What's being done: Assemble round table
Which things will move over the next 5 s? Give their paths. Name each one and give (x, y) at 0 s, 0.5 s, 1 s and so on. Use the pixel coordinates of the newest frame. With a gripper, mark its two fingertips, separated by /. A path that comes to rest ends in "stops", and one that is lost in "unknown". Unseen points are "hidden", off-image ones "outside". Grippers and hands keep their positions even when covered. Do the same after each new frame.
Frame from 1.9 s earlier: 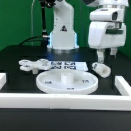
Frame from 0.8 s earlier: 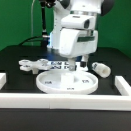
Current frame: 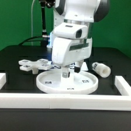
white round tabletop: (67, 82) (67, 82) (67, 82) (68, 82) (72, 83) (79, 85) (85, 85) (86, 85) stops
gripper: (67, 76)/(76, 72) (63, 81)/(73, 76) (63, 82)/(71, 78) (64, 81)/(70, 78) (67, 82)/(73, 79) (79, 84)/(83, 81) (84, 85)/(88, 81) (83, 86)/(89, 81) (83, 74)/(91, 70) (97, 59)/(109, 58) (102, 62)/(114, 60)

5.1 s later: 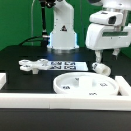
white cylindrical table leg: (102, 70) (102, 70) (102, 70) (102, 70) (102, 70) (102, 70) (102, 70) (102, 70) (101, 70) (102, 65) (103, 58)
gripper: (102, 62)/(113, 60) (96, 61)/(110, 61) (95, 61)/(109, 61) (96, 63)/(111, 64) (97, 64)/(114, 65) (95, 68)/(112, 67) (94, 69)/(111, 68) (94, 70)/(111, 69) (97, 71)/(108, 71) (97, 63)/(109, 62) (98, 58)/(109, 57)

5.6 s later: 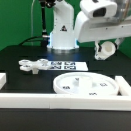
white cylindrical table leg: (105, 51) (104, 55) (98, 53) (91, 55) (88, 59) (89, 63) (89, 65) (89, 66) stops
gripper: (100, 51)/(112, 49) (99, 54)/(112, 52) (92, 45)/(105, 45) (84, 46)/(97, 47) (82, 51)/(95, 52) (85, 55)/(97, 56) (84, 58)/(97, 59) (83, 59)/(95, 60) (79, 59)/(98, 60) (77, 53)/(97, 54) (77, 52)/(98, 53)

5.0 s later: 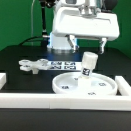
white round tabletop: (85, 85) (82, 85) (82, 85) (82, 85) (82, 85) (82, 85) (82, 85) (82, 84) (83, 84) (80, 84) (83, 83)
white cylindrical table leg: (88, 66) (87, 66) (87, 66) (87, 66) (87, 66) (87, 66) (87, 66) (87, 66) (87, 66) (83, 66) (85, 66)
gripper: (77, 52)/(98, 53) (83, 55)/(103, 54) (84, 56)/(102, 54) (84, 58)/(98, 55) (89, 60)/(92, 57) (91, 64)/(88, 59) (90, 63)/(89, 60) (88, 63)/(89, 60) (86, 63)/(92, 60) (77, 62)/(89, 60) (79, 62)/(92, 62)

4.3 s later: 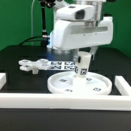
white round tabletop: (80, 84) (81, 83) (86, 84) (86, 84) (86, 86) (85, 87) stops
white cylindrical table leg: (82, 66) (84, 66) (86, 66) (84, 66) (85, 66) (85, 66) (86, 66) (86, 66) (87, 66) (88, 66) (89, 66)
gripper: (80, 62)/(89, 60) (77, 62)/(90, 61) (79, 62)/(93, 62) (77, 61)/(89, 61) (80, 61)/(89, 60) (83, 61)/(89, 61) (80, 62)/(93, 61) (77, 62)/(96, 61) (80, 62)/(102, 61) (80, 63)/(101, 61) (86, 64)/(100, 62)

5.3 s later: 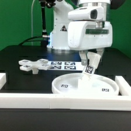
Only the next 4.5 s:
white round tabletop: (85, 87) (85, 87) (84, 87) (82, 87) (79, 86) (77, 85) (76, 85) (77, 86) (81, 86) (85, 87)
white cylindrical table leg: (91, 65) (91, 65) (90, 67) (89, 67) (84, 66) (80, 66) (77, 66) (77, 67) (80, 67) (84, 67)
gripper: (87, 65)/(98, 62) (90, 65)/(94, 62) (90, 64)/(91, 62) (88, 64)/(89, 62) (83, 64)/(89, 62) (76, 63)/(87, 62) (70, 63)/(84, 63) (70, 63)/(84, 63) (79, 63)/(91, 63) (83, 63)/(93, 63)

